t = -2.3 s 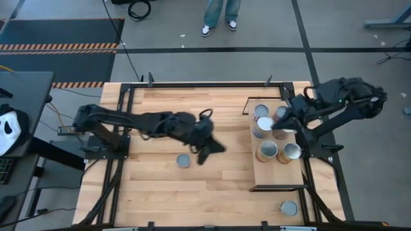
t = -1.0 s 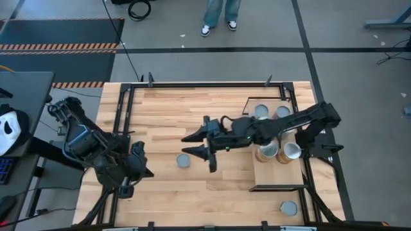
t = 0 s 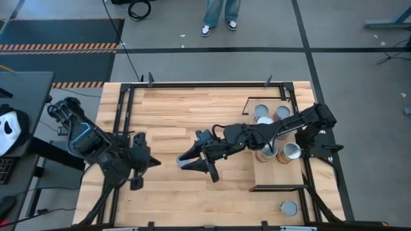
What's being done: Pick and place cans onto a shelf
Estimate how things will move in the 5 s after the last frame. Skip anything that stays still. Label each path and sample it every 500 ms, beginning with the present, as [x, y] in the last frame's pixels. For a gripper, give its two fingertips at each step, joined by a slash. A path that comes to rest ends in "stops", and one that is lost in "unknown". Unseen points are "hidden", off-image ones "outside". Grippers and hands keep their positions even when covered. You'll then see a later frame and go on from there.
short silver-lidded can: [184, 160] [184, 160] [184, 160] [184, 160] [184, 160] [184, 160] [184, 160] [184, 160] [184, 160] [187, 158] [214, 163]
robot's left gripper: [160, 164]/[160, 164] [165, 157]/[165, 157] [163, 156]/[163, 156] [162, 155]/[162, 155] [163, 156]/[163, 156] [164, 154]/[164, 154] [164, 153]/[164, 153] [164, 153]/[164, 153] [164, 153]/[164, 153] [164, 152]/[164, 153] [167, 147]/[167, 148]
robot's right gripper: [181, 168]/[179, 159] [184, 168]/[180, 161] [180, 152]/[180, 149] [187, 154]/[187, 145] [184, 172]/[182, 154] [181, 169]/[180, 152] [181, 167]/[180, 150] [182, 170]/[181, 153] [182, 169]/[181, 153] [180, 167]/[180, 154] [205, 168]/[203, 153]

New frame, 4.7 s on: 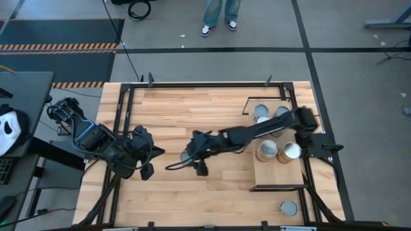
short silver-lidded can: [187, 158] [231, 167] [274, 176] [276, 177] [275, 177] [271, 174] [269, 172] stops
robot's left gripper: [164, 151]/[164, 151] [172, 143]/[172, 143] [191, 128]/[191, 129] [199, 129]/[200, 129] stops
robot's right gripper: [185, 166]/[184, 152] [225, 176]/[221, 160] [280, 186]/[265, 172] [291, 185]/[274, 179] [284, 181]/[268, 178] [279, 178]/[264, 177] [277, 177]/[262, 176] [278, 176]/[260, 175] [281, 179]/[263, 176] [295, 193]/[276, 190] [299, 214]/[280, 207]

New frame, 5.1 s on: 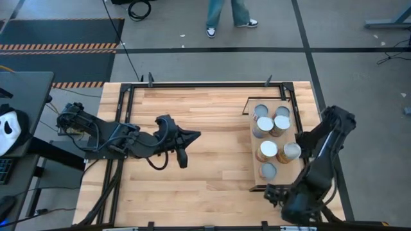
short can with green label: hidden [288, 208] [288, 208] [290, 208] hidden hidden [298, 219] [289, 200] [293, 176] [293, 168] [292, 169]
robot's left gripper: [200, 132]/[200, 133] [202, 148]/[202, 148] stops
robot's right gripper: [296, 216]/[277, 207] [296, 223]/[280, 211] [298, 222]/[285, 206] [298, 216]/[286, 199] [297, 216]/[283, 203] [298, 219]/[285, 210] [307, 229]/[292, 220] [299, 208]/[285, 196] [301, 183]/[288, 173] [301, 173]/[288, 165] [299, 174]/[285, 165]

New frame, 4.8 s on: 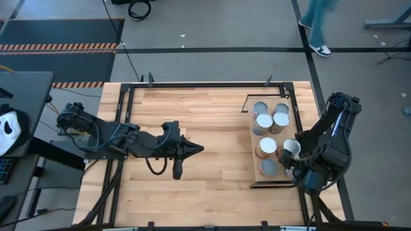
robot's left gripper: [203, 148]/[203, 148] [203, 148]/[203, 148] [203, 148]/[203, 148] [203, 148]/[204, 148] [203, 149]/[203, 149] [204, 145]/[204, 145] [206, 143]/[206, 143] [210, 135]/[210, 135] [212, 137]/[212, 137] [210, 145]/[210, 145] [210, 147]/[210, 147]
robot's right gripper: [301, 175]/[286, 167] [299, 174]/[284, 164] [294, 171]/[283, 156] [283, 155]/[280, 142] [282, 137]/[282, 122] [290, 139]/[287, 120] [291, 143]/[286, 124] [277, 121]/[285, 108] [278, 112]/[285, 109] [279, 117]/[279, 116] [282, 121]/[282, 121]

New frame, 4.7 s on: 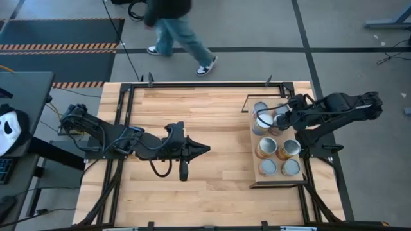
robot's left gripper: [210, 147]/[210, 147] [210, 147]/[210, 147] [210, 147]/[210, 147] [210, 147]/[210, 147] [210, 147]/[210, 147] [210, 147]/[210, 147] [210, 147]/[210, 147] [211, 146]/[211, 146] [213, 139]/[213, 139] stops
robot's right gripper: [280, 119]/[280, 119] [282, 120]/[282, 120] [281, 118]/[281, 118] [275, 122]/[275, 122] [274, 132]/[274, 132] [279, 130]/[279, 130] [280, 135]/[280, 135] [300, 153]/[300, 153] [300, 152]/[300, 152] [297, 150]/[297, 150] [292, 148]/[292, 148]

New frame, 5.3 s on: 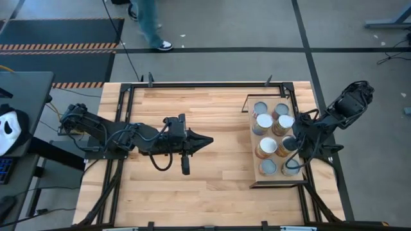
robot's left gripper: [213, 139]/[213, 139] [213, 138]/[213, 139] [213, 139]/[213, 139] [218, 144]/[218, 145] [218, 144]/[218, 145] [218, 144]/[218, 144] [218, 143]/[218, 143] [215, 154]/[215, 155] [215, 154]/[215, 155] [223, 148]/[223, 149] [228, 157]/[228, 157]
robot's right gripper: [294, 146]/[294, 146] [294, 147]/[294, 147] [295, 170]/[294, 170] [298, 177]/[298, 177] [292, 170]/[292, 170] [278, 152]/[278, 152] [266, 126]/[266, 125] [265, 128]/[265, 128] [262, 170]/[262, 170] [275, 180]/[274, 179] [307, 151]/[305, 150]

